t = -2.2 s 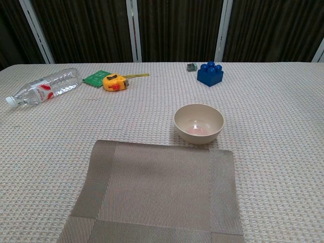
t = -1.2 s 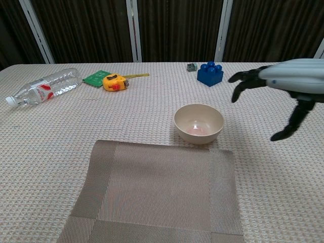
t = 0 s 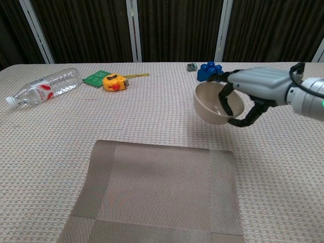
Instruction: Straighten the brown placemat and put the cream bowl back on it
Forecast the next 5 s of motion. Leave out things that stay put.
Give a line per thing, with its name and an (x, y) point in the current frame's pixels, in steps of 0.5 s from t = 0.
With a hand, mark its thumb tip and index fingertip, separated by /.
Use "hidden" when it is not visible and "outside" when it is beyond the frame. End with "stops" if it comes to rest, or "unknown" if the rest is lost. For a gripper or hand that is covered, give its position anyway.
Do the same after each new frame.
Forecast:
cream bowl: (218, 103) (308, 79) (317, 108) (314, 109) stops
left robot hand: outside outside outside outside (5, 193)/(12, 165) (29, 239)/(52, 212) (51, 242)/(72, 221) (61, 242)/(79, 225) (66, 241)/(79, 229) (70, 237)/(76, 233) (83, 214)/(87, 210)
right robot hand: (230, 121)/(231, 114) (323, 96)/(323, 89) (323, 126)/(318, 104) outside outside outside outside outside outside outside outside

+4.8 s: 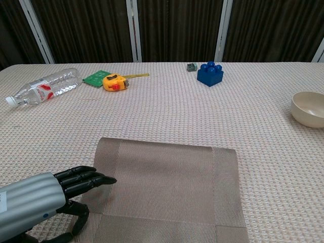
brown placemat: (161, 193) (161, 192) (164, 161) (157, 154) (156, 169) (157, 170) (157, 170) (157, 170) (157, 170) (157, 173) (159, 177)
left robot hand: (71, 236)/(75, 233) (102, 180)/(105, 176) (138, 59)/(140, 55) (104, 54)/(105, 51) (70, 72)/(68, 26) outside outside outside outside outside outside
right robot hand: outside outside outside outside outside (323, 200)/(280, 169) (293, 234)/(245, 205) (257, 239)/(216, 210) (238, 229)/(202, 200) (229, 223)/(219, 212) (233, 227)/(231, 220)

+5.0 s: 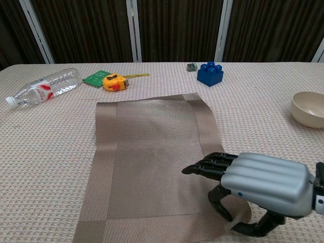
brown placemat: (159, 177) (209, 175) (223, 150) (205, 131) (222, 153) (230, 163) stops
left robot hand: outside outside outside outside outside outside (73, 130)/(95, 98) (101, 135)/(117, 113) (108, 142)/(122, 126) (114, 140)/(126, 129) (119, 138)/(127, 131)
right robot hand: (233, 227)/(231, 220) (321, 183)/(313, 176) (300, 86)/(295, 82) (292, 73)/(288, 68) (315, 68)/(277, 54) outside outside outside outside outside outside

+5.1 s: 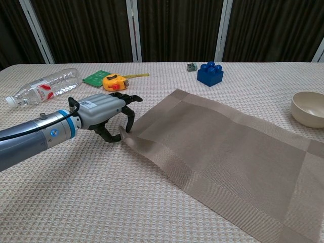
cream bowl: (314, 109) (314, 109) (314, 109) (314, 109) (314, 109) (314, 109) (314, 109) (314, 109) (314, 109) (312, 108) (301, 102)
brown placemat: (232, 163) (226, 162) (192, 165) (166, 176) (171, 183) (169, 185) stops
left robot hand: (120, 137)/(128, 131) (111, 135)/(116, 129) (65, 159)/(73, 151) (36, 194)/(46, 186) (40, 217)/(51, 208) (20, 227)/(81, 158) outside outside outside outside outside
right robot hand: outside outside outside outside outside outside outside (318, 126)/(302, 98) (320, 127)/(306, 102) (320, 124)/(311, 105) (310, 114)/(308, 103)

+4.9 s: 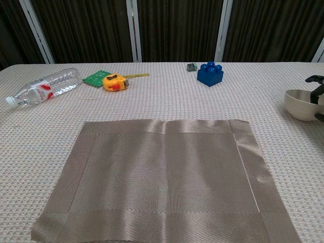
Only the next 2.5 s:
cream bowl: (308, 105) (276, 93) (188, 137) (168, 150) (172, 158) (172, 158)
right robot hand: (316, 116)/(314, 105) (287, 106)/(284, 95) (211, 150)/(204, 139) (188, 166)/(182, 156) (242, 155)/(192, 97) outside

